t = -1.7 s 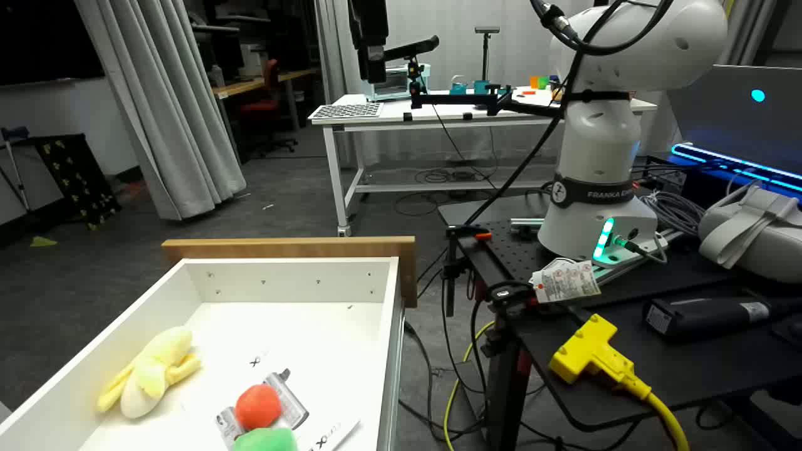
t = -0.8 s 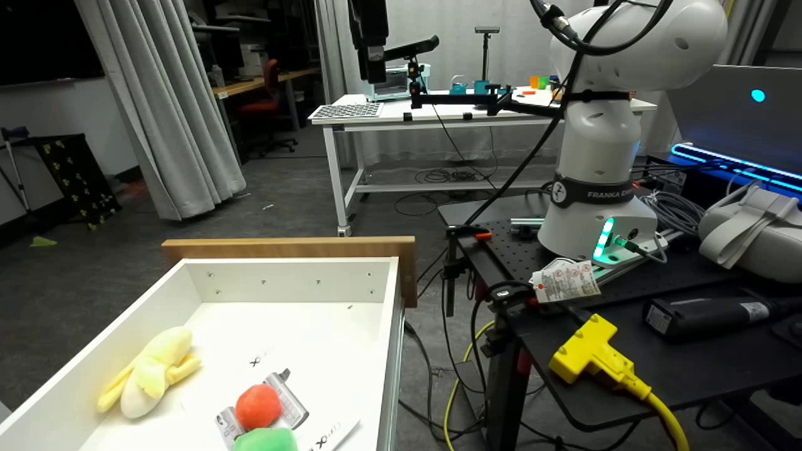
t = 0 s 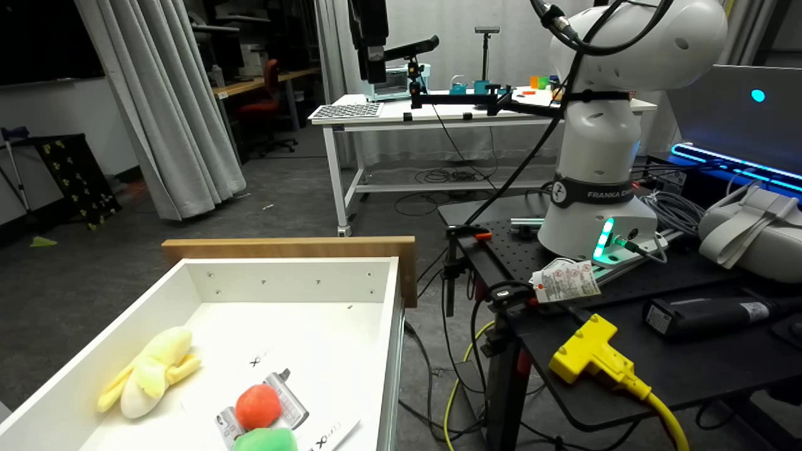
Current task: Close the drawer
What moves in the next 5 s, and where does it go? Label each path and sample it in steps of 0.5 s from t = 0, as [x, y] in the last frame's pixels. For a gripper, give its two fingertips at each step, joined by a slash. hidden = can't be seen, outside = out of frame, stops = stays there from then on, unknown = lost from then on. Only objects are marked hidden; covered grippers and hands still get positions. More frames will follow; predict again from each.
gripper: [368, 78]/[376, 82] [368, 78]/[376, 82] [349, 95]/[353, 103] [336, 124]/[336, 137] [334, 128]/[333, 142] [311, 150]/[304, 167] [292, 172]/[281, 191] [285, 194]/[272, 215] [281, 212]/[268, 234] [278, 226]/[264, 250] [276, 226]/[263, 250]

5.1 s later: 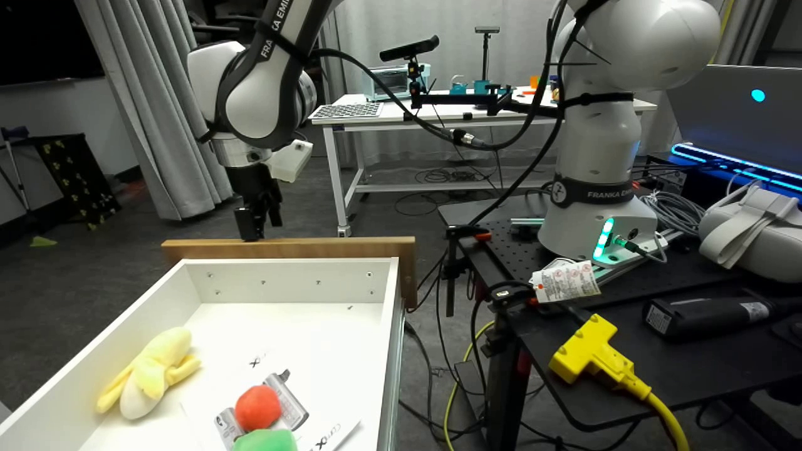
white drawer with wooden front: [238, 351] [238, 351] [236, 355] [233, 359] [227, 371] [220, 391] [211, 412] [203, 432] hidden hidden hidden
yellow plush banana: [152, 372] [152, 372] [142, 384] [131, 397] [105, 430] hidden hidden hidden hidden hidden hidden
red plush ball: [258, 406] [258, 406] [251, 421] [243, 437] hidden hidden hidden hidden hidden hidden hidden
gripper: [276, 226]/[263, 250] [277, 226]/[263, 250] [263, 236]/[254, 251] [243, 258]/[242, 260] [222, 282]/[222, 283] [191, 319]/[191, 319] [155, 363]/[154, 363] [174, 432]/[174, 433] outside outside outside

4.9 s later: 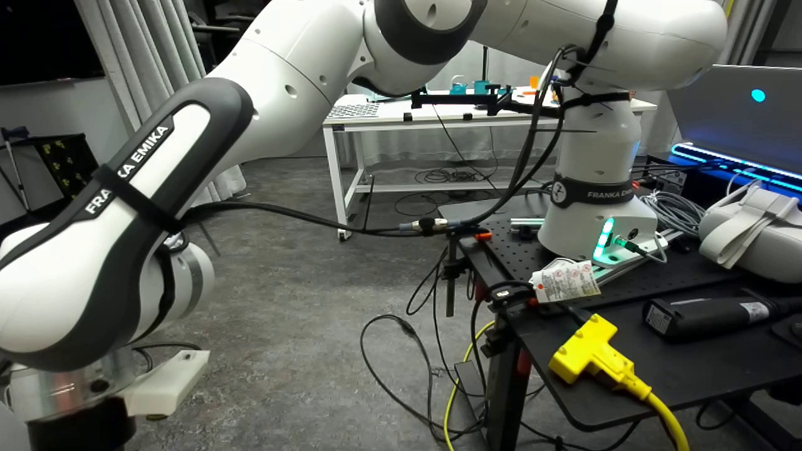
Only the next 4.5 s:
gripper: outside outside outside [176, 408]/[176, 408] [220, 336]/[219, 337] [251, 284]/[251, 284] [302, 227]/[302, 227] [322, 206]/[322, 206] [320, 203]/[327, 210] [313, 192]/[334, 210]

